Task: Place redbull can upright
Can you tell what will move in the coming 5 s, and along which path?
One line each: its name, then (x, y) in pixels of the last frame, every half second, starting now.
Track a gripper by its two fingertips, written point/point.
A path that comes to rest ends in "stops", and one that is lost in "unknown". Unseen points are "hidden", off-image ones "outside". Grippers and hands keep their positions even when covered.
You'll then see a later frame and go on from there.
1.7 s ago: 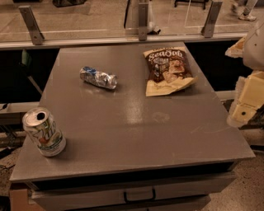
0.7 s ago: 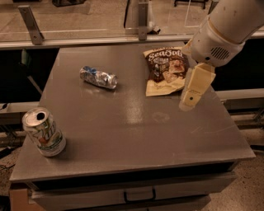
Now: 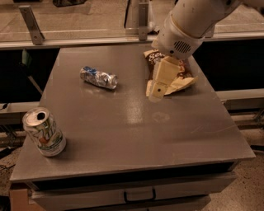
silver and blue Red Bull can: (99, 78) (99, 78) (99, 78) (99, 78) (99, 78) (99, 78) (99, 78) (99, 76) (101, 67) (100, 60) (92, 59)
robot gripper with yellow fingers: (154, 99)/(153, 44) (135, 89)/(141, 41) (116, 78)/(130, 38) (90, 75)/(111, 41) (73, 81)/(99, 50) (77, 85)/(101, 60) (80, 89)/(102, 70) (87, 81)/(99, 68) (86, 69)/(96, 56) (84, 60)/(93, 47) (77, 57)/(90, 44)

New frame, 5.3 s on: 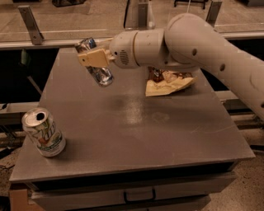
silver and blue Red Bull can: (94, 62) (115, 68) (125, 73) (129, 79) (133, 84) (137, 92) (140, 98) (143, 98) (146, 98) stops
robot gripper with yellow fingers: (80, 60)/(90, 44) (101, 66)/(112, 51) (111, 72)/(123, 57) (116, 77)/(127, 62) (120, 83)/(132, 68) (125, 90)/(137, 75) (128, 97)/(140, 82) (133, 104)/(147, 82) (138, 121)/(156, 77) (155, 114)/(173, 64) (183, 97)/(197, 42)

